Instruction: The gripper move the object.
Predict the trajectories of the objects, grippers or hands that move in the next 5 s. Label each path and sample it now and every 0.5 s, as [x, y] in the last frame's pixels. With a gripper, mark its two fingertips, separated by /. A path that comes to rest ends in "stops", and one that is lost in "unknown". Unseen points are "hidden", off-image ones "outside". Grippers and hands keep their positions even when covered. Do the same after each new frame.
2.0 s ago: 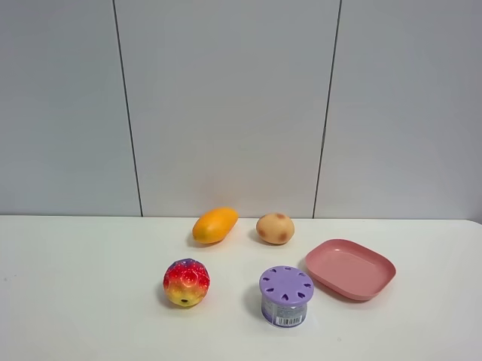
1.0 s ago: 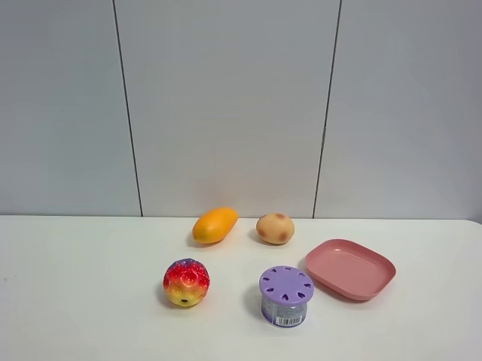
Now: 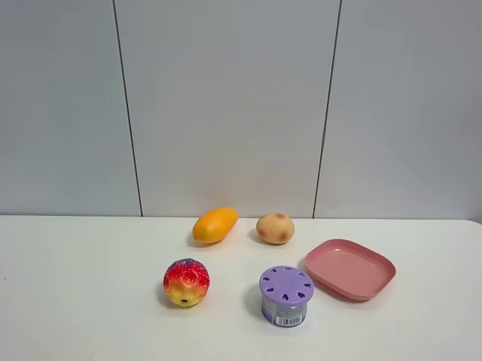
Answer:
orange mango: [215, 225] [215, 225] [215, 225] [215, 225] [215, 225] [215, 225] [216, 225] [216, 222] [214, 192] [251, 166] [310, 188]
black robot gripper: outside [66, 54]/[108, 47] [178, 138]/[215, 140] [192, 175]/[228, 183] [198, 196]/[236, 202] [196, 212]/[233, 220] [200, 218]/[232, 228] [205, 215]/[231, 227] [205, 187]/[229, 198] [243, 163]/[266, 175] [303, 185]/[325, 200]

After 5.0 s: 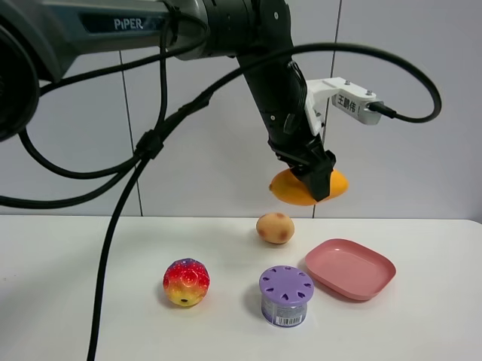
orange mango: [309, 186] [327, 212] [330, 239] [348, 230] [355, 236] [354, 245] [353, 248] [341, 257] stops
black robot gripper: [301, 183]/[323, 198] [318, 208]/[341, 225] [320, 236]/[343, 253] [337, 229]/[359, 245] [344, 235]/[365, 251] [343, 244]/[365, 260] [341, 248]/[363, 265] [338, 244]/[362, 264] [327, 203]/[353, 220] [247, 87]/[279, 106] [119, 56]/[158, 78]

